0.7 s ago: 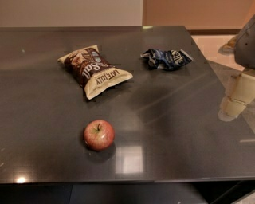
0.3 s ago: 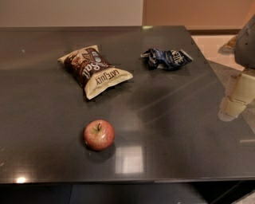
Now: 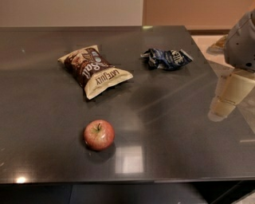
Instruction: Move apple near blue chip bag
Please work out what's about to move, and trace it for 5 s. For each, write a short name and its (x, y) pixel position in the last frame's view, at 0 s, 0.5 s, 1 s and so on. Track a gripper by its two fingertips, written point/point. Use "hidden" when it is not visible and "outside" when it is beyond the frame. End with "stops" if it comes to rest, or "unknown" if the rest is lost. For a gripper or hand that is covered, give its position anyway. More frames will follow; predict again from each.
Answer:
red apple: (99, 135) (99, 135) (99, 135) (99, 135) (99, 135) (99, 135) (104, 129) (116, 116) (138, 92) (158, 74) (169, 67)
robot gripper: (214, 118)/(208, 51) (183, 125)/(171, 57) (159, 137)/(142, 70) (138, 152)/(117, 87) (117, 167)/(92, 104) (106, 156)/(90, 116) (107, 143)/(97, 115) (118, 129)/(110, 102) (139, 104)/(134, 80) (157, 84)/(155, 63) (167, 76)/(165, 59)

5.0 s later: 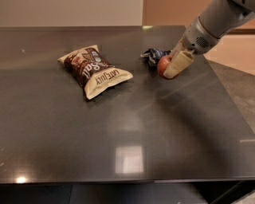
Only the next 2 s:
red apple: (169, 67) (175, 69) (181, 71) stops
robot gripper: (167, 76)/(165, 59) (172, 77)/(172, 61) (177, 78)/(178, 63) (177, 79)/(180, 64) (178, 80)/(181, 64)

